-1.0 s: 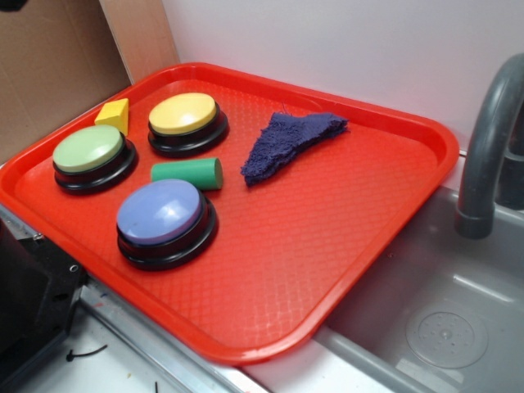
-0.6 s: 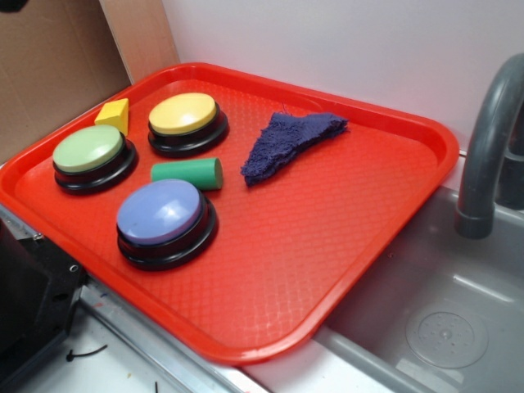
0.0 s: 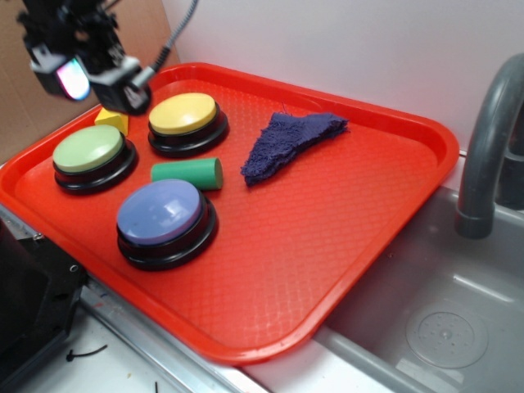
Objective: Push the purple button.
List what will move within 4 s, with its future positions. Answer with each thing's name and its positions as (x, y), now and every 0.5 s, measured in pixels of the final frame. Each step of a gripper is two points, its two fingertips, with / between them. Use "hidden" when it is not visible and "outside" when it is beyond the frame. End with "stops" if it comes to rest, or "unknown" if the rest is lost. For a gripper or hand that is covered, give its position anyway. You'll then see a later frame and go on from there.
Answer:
robot's right gripper: (85, 92)/(134, 100) (116, 156)/(169, 163) (138, 186)/(191, 197) (149, 192)/(202, 206) (153, 189)/(204, 204) (132, 133)/(183, 151) (124, 117)/(175, 133) (123, 103)/(174, 117) (120, 93)/(172, 107)

